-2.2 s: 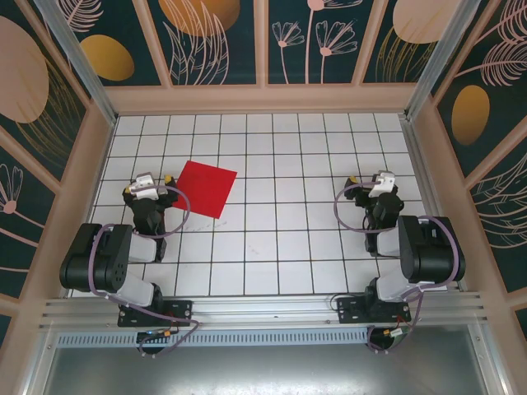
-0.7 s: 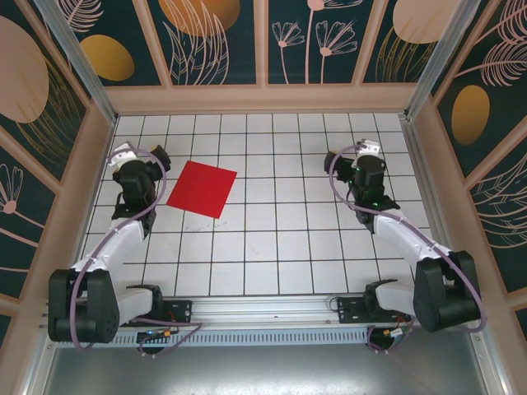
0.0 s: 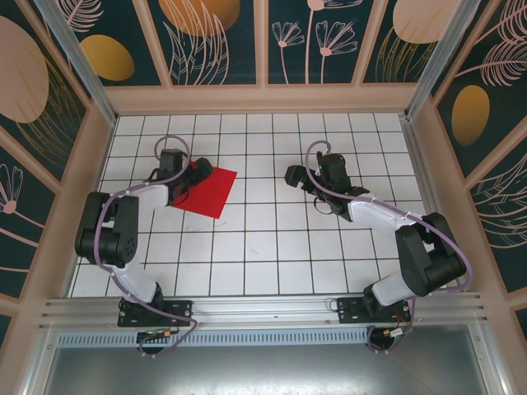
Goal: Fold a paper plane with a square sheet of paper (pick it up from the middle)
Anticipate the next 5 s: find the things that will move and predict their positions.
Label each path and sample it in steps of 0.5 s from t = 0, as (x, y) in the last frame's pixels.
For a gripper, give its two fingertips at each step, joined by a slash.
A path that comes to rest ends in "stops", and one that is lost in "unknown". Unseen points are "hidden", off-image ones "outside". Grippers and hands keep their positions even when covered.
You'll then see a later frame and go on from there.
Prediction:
red square sheet of paper: (203, 189) (222, 197) (249, 210) (260, 213) (279, 216) (299, 220) (299, 219) (295, 215) (269, 207) (268, 206) (266, 202)
robot's left gripper: (187, 182)/(207, 168) (206, 188)/(223, 172) (243, 203)/(256, 185) (208, 188)/(226, 170) (195, 194)/(217, 178) (194, 195)/(217, 180) (194, 195)/(217, 181) (196, 196)/(219, 182) (208, 203)/(227, 187) (223, 202)/(237, 188) (246, 204)/(252, 194)
robot's right gripper: (290, 173)/(313, 181) (293, 176)/(316, 185) (293, 186)/(306, 192) (250, 185)/(260, 187) (277, 193)/(287, 195) (301, 197)/(325, 199) (288, 219)/(314, 212) (294, 214)/(310, 211) (266, 201)/(270, 202) (268, 203)/(273, 206) (270, 197)/(274, 202)

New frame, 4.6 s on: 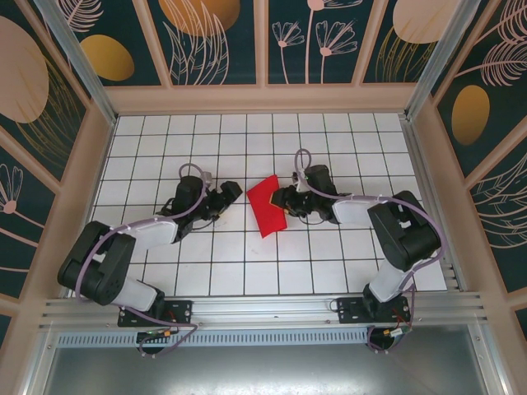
red square sheet of paper: (268, 206) (266, 202) (268, 206) (271, 209) (278, 211) stops
robot's left gripper: (229, 204)/(241, 190) (247, 204)/(253, 195) (253, 196)/(253, 195) (260, 195)/(260, 195) (270, 198)/(270, 198) (266, 203)/(267, 202) (263, 205)/(269, 200) (247, 194)/(260, 188) (236, 197)/(248, 189) (236, 195)/(246, 187) (243, 194)/(252, 187)
robot's right gripper: (270, 201)/(276, 205) (269, 196)/(273, 202) (269, 197)/(273, 205) (276, 198)/(290, 211) (289, 198)/(306, 207) (282, 205)/(294, 210) (284, 208)/(293, 212) stops

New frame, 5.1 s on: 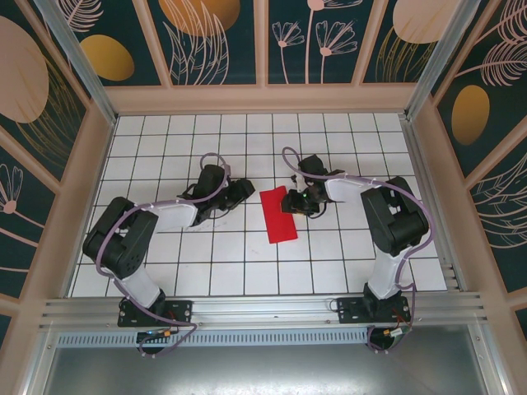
robot's left gripper: (245, 195)/(253, 189) (258, 199)/(262, 195) (255, 197)/(260, 194) (266, 201)/(269, 199) (271, 203)/(271, 203) (270, 207)/(270, 206) stops
robot's right gripper: (285, 212)/(294, 213) (285, 212)/(294, 213) (286, 213)/(294, 214) (285, 213)/(295, 214) (285, 213)/(295, 214) (284, 211)/(294, 213) (286, 189)/(292, 191) (280, 204)/(280, 205) (289, 209)/(289, 209) (293, 205)/(293, 205) (286, 205)/(286, 205)

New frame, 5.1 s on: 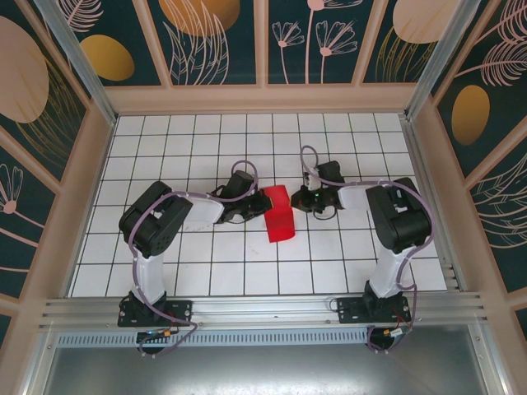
robot's left gripper: (269, 209)/(269, 209) (269, 209)/(269, 209) (269, 209)/(269, 209) (269, 209)/(270, 209) (269, 209)/(269, 209) (269, 209)/(270, 209) (269, 209)/(269, 209) (269, 209)/(269, 209) (269, 208)/(270, 207) (261, 201)/(261, 201) (261, 202)/(261, 201)
robot's right gripper: (291, 204)/(291, 204) (281, 195)/(281, 195) (292, 194)/(292, 194) (283, 193)/(283, 193) (304, 185)/(304, 185) (290, 206)/(290, 206) (281, 220)/(281, 220) (286, 229)/(286, 230) (287, 222)/(287, 222) (278, 214)/(278, 214) (276, 221)/(276, 221)

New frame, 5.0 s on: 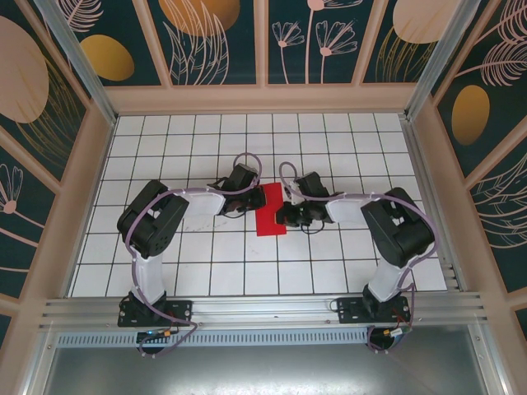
robot's left gripper: (261, 202)/(261, 201) (261, 202)/(261, 201) (261, 201)/(262, 201) (270, 184)/(273, 183) (278, 190)/(278, 190) (279, 192)/(280, 192) stops
robot's right gripper: (276, 221)/(276, 221) (274, 222)/(275, 222) (290, 230)/(290, 230) (289, 208)/(289, 209) (282, 207)/(282, 207) (277, 208)/(278, 208) (277, 208)/(277, 208) (281, 220)/(281, 220) (285, 233)/(286, 233) (281, 220)/(281, 220) (281, 221)/(281, 221)

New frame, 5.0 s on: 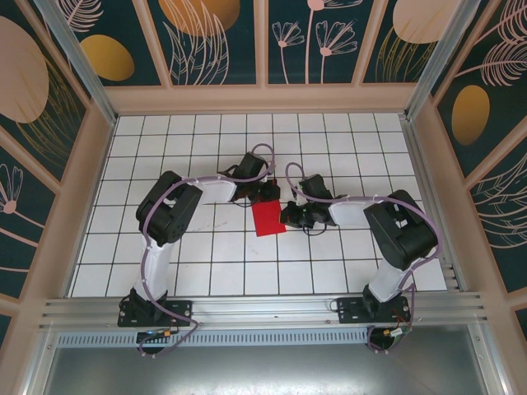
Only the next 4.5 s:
red square sheet of paper: (268, 210) (269, 212) (269, 215) (270, 218) (270, 219) (266, 219) stops
robot's left gripper: (278, 195)/(278, 195) (278, 190)/(279, 190) (269, 178)/(269, 178) (239, 160)/(254, 156) (205, 196)/(229, 184) (205, 209)/(227, 194) (203, 214)/(223, 198) (204, 214)/(224, 198) stops
robot's right gripper: (281, 220)/(281, 221) (283, 222)/(283, 222) (286, 229)/(286, 229) (275, 226)/(275, 226) (268, 217)/(279, 217) (262, 222)/(273, 223) (254, 222)/(272, 219) (249, 200)/(270, 197) (246, 203)/(270, 198) (252, 202)/(271, 198)

